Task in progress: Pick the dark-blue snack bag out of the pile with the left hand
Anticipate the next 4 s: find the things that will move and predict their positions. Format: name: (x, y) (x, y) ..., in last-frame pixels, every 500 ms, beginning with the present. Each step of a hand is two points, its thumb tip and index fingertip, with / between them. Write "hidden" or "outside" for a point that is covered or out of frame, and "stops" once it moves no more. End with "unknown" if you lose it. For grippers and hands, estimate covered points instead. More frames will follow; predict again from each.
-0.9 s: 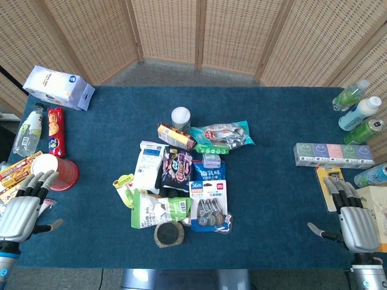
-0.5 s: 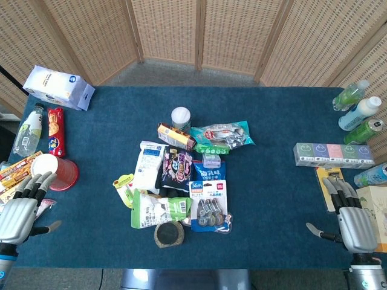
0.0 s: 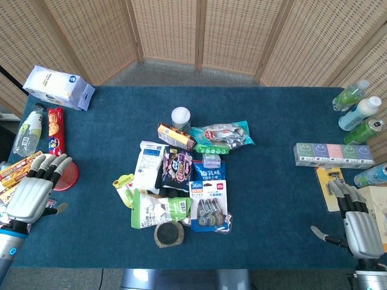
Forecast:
dark-blue snack bag: (177, 169) (177, 169) (177, 169) (177, 169) (176, 169) (172, 166) (158, 156) (131, 138) (113, 124)
left robot hand: (67, 204)/(71, 158) (112, 188)/(125, 147) (147, 178)/(165, 142) (155, 179)/(173, 146) (161, 179)/(178, 146) (162, 175)/(168, 151) (149, 165)/(148, 147) (119, 153)/(117, 134) (103, 142)/(95, 124)
right robot hand: (311, 227)/(330, 181) (320, 230)/(342, 184) (329, 233)/(353, 188) (334, 233)/(361, 189) (337, 235)/(366, 191) (337, 235)/(366, 191) (334, 234)/(362, 189) (328, 232)/(354, 187) (322, 230)/(346, 185)

